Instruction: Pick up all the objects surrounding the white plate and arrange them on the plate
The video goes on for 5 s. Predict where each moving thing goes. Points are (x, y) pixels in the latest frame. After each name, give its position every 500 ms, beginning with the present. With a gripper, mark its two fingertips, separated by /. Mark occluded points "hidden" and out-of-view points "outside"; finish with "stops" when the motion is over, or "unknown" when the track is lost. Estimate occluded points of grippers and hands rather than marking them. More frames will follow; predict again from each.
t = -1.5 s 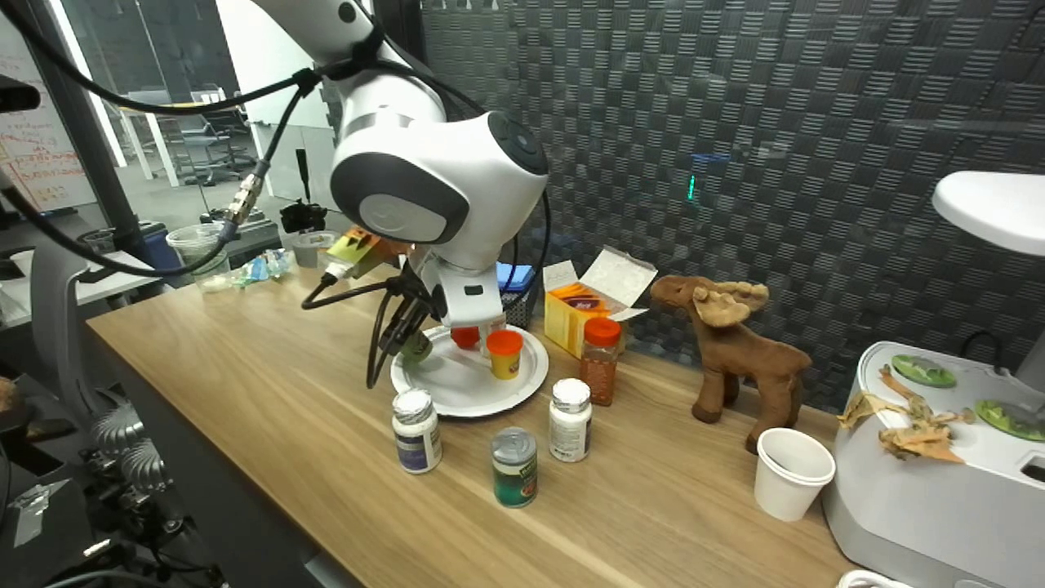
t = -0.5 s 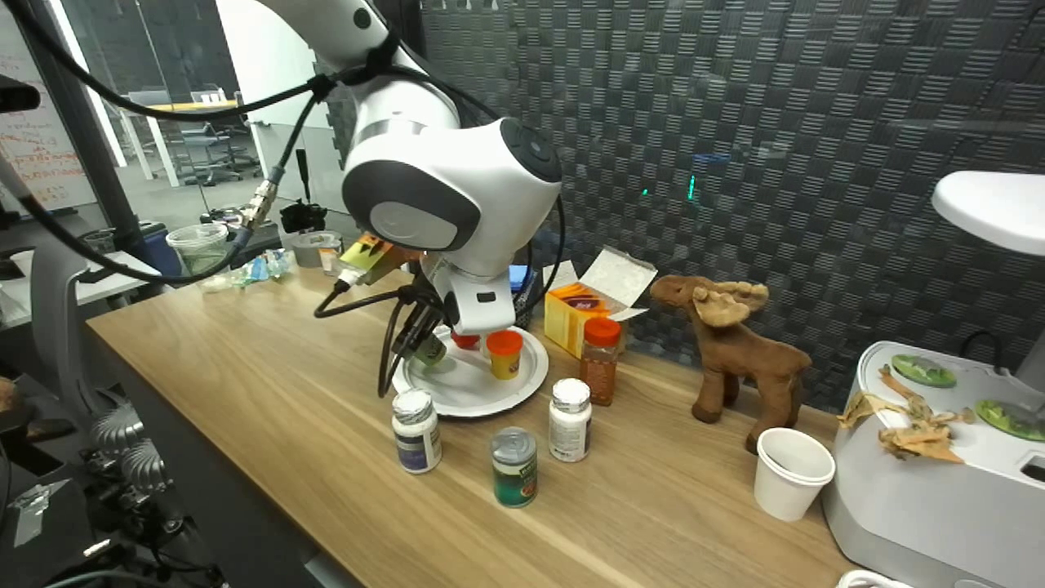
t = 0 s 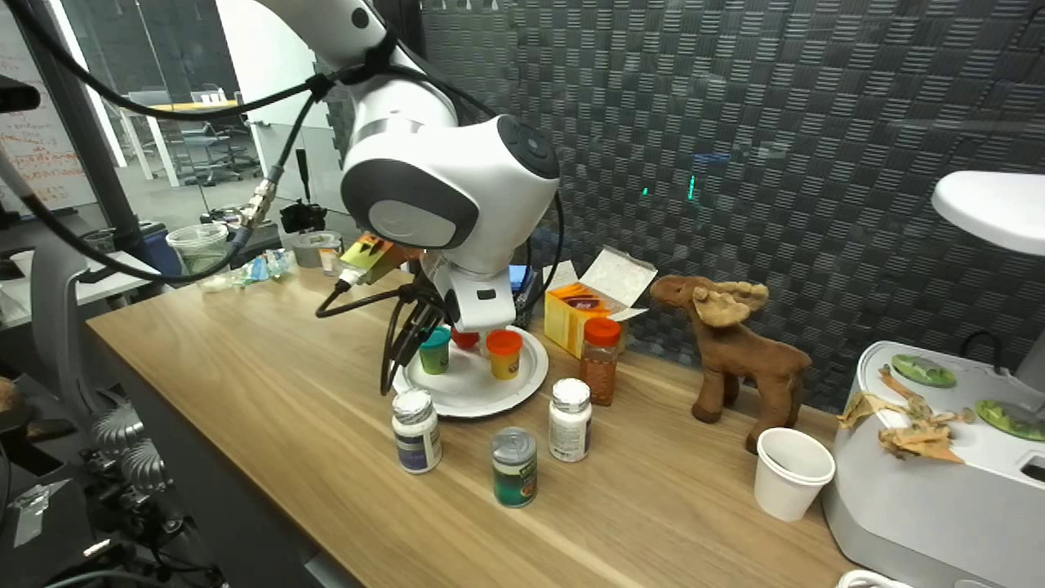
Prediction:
white bottle with purple label: (416, 433) (416, 433) (416, 433) (416, 433) (416, 433) (416, 433) (416, 433) (416, 432) (413, 423) (415, 401) (429, 370)
gripper: (398, 362)/(428, 317) (419, 355)/(439, 312) (416, 286)/(426, 260) (399, 266)/(406, 260) (408, 349)/(414, 314) (420, 397)/(427, 350) (412, 415)/(421, 365) (412, 422)/(420, 378) (415, 417)/(419, 392) (407, 377)/(411, 356) (426, 330)/(427, 315)

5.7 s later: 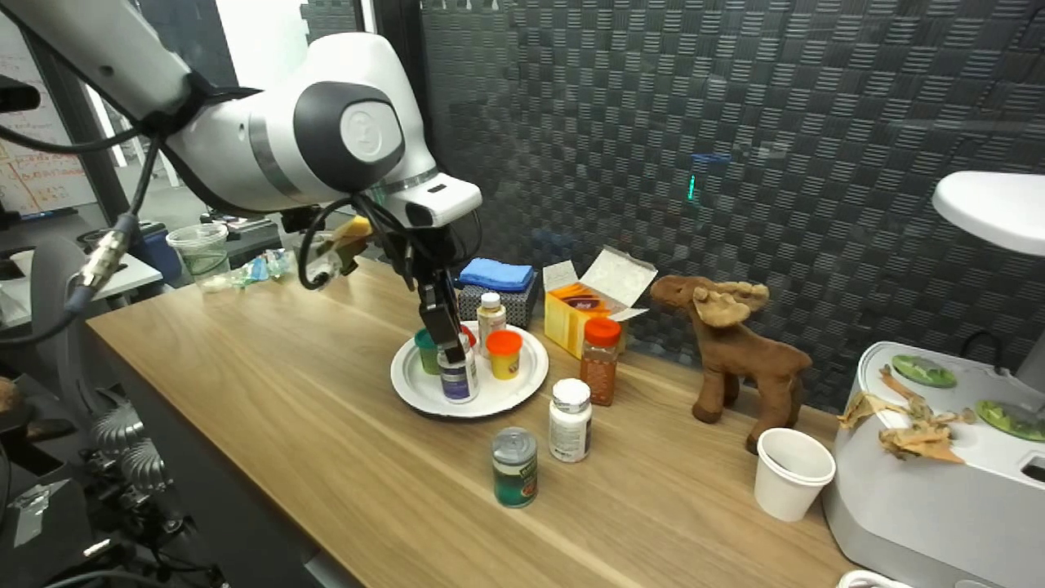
white bottle with purple label: (457, 367) (446, 355) (452, 353) (464, 351) (470, 347) stops
gripper: (457, 359)/(456, 343) (448, 346)/(447, 330) (448, 345)/(447, 329) (467, 344)/(466, 328) (474, 338)/(474, 322) (474, 340)/(474, 309) (486, 334)/(490, 299) (510, 355)/(522, 313) (557, 357)/(569, 314) (578, 352)/(590, 311) (590, 355)/(600, 323)

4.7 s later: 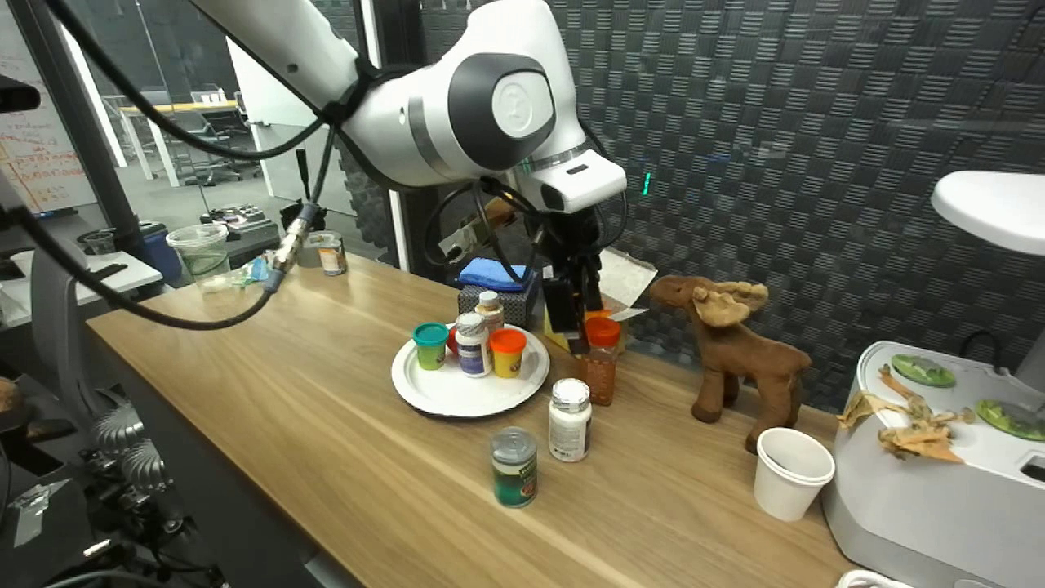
spice jar with red lid: (599, 363) (599, 363) (572, 350) (535, 320) (504, 323) (485, 343) (488, 353) stops
gripper: (583, 352)/(595, 313) (597, 352)/(603, 331) (578, 340)/(584, 322) (526, 291)/(535, 281) (494, 295)/(506, 286) (473, 322)/(485, 310) (482, 335)/(495, 321) (487, 335)/(498, 318) (483, 341)/(496, 323) (492, 335)/(518, 303) (522, 358)/(556, 323)

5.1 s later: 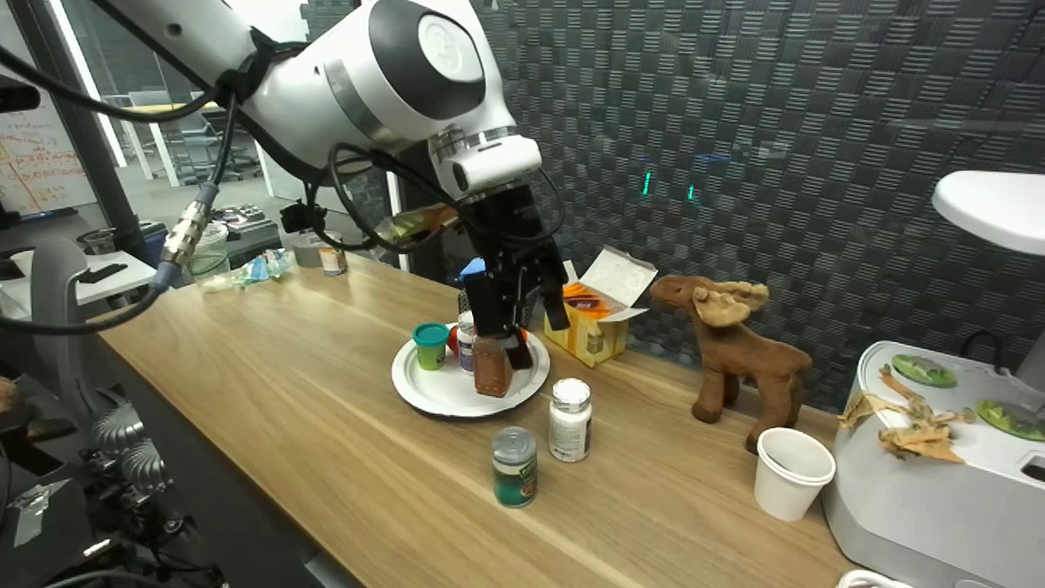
white pill bottle with white label: (570, 420) (570, 420) (564, 399) (557, 377) (525, 349) (444, 342) (424, 348) (431, 351) stops
gripper: (526, 365)/(560, 330) (553, 406)/(589, 362) (569, 419)/(600, 377) (576, 396)/(594, 370) (525, 341)/(543, 319) (429, 333)/(445, 313) (417, 341)/(429, 320) (426, 348)/(436, 325) (425, 354)/(437, 325) (438, 351)/(456, 305) (420, 362)/(460, 312)

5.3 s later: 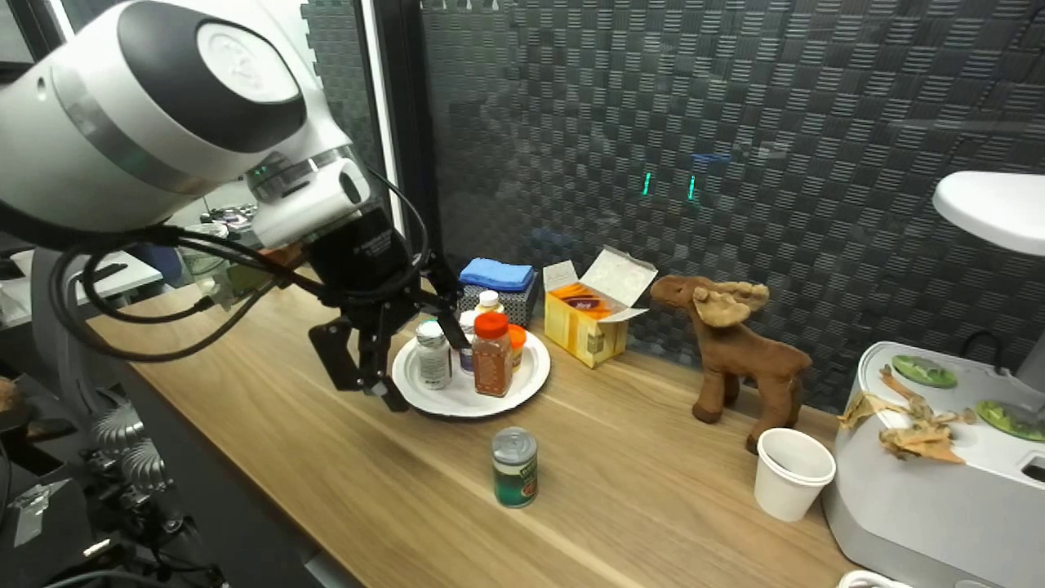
green tin can: (514, 467) (514, 467) (514, 467) (514, 467) (514, 467) (514, 467) (514, 468) (514, 468) (514, 465) (511, 434) (468, 366)
gripper: (405, 405)/(459, 347) (422, 445)/(489, 382) (441, 442)/(505, 383) (488, 441)/(545, 384) (494, 450)/(547, 393) (483, 458)/(536, 402) (478, 465)/(533, 409) (479, 477)/(530, 424) (497, 469)/(523, 441) (496, 432)/(518, 406) (451, 356)/(467, 335)

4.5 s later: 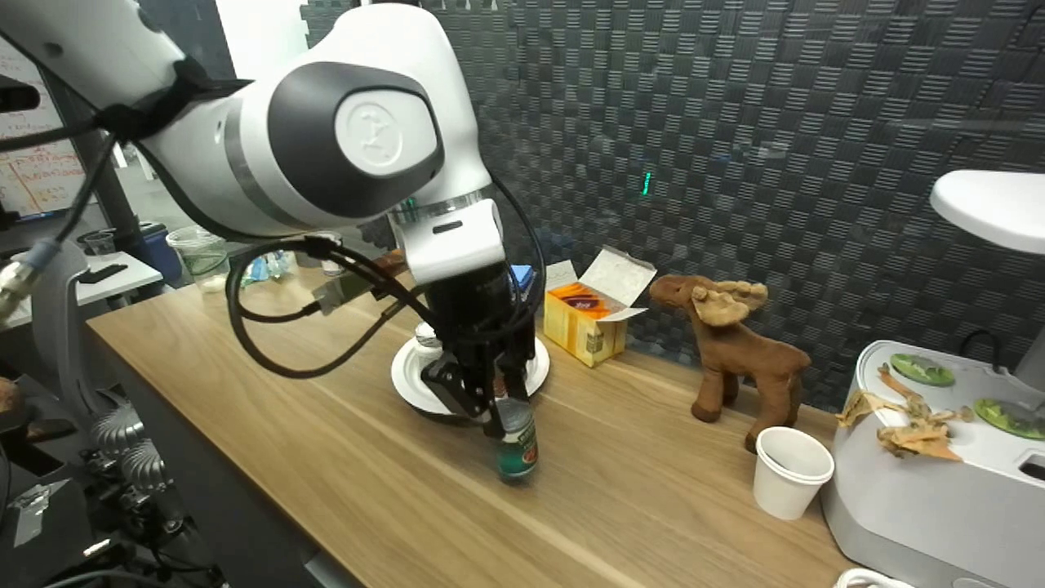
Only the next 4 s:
green tin can: (514, 439) (470, 366) (447, 369) stops
gripper: (498, 437)/(520, 412) (454, 357)/(470, 337) (434, 365)/(447, 345) (437, 366)/(447, 345) (442, 365)/(450, 345) (436, 373)/(454, 332) (446, 356)/(465, 314) (426, 280)/(446, 252) (389, 241)/(396, 225)

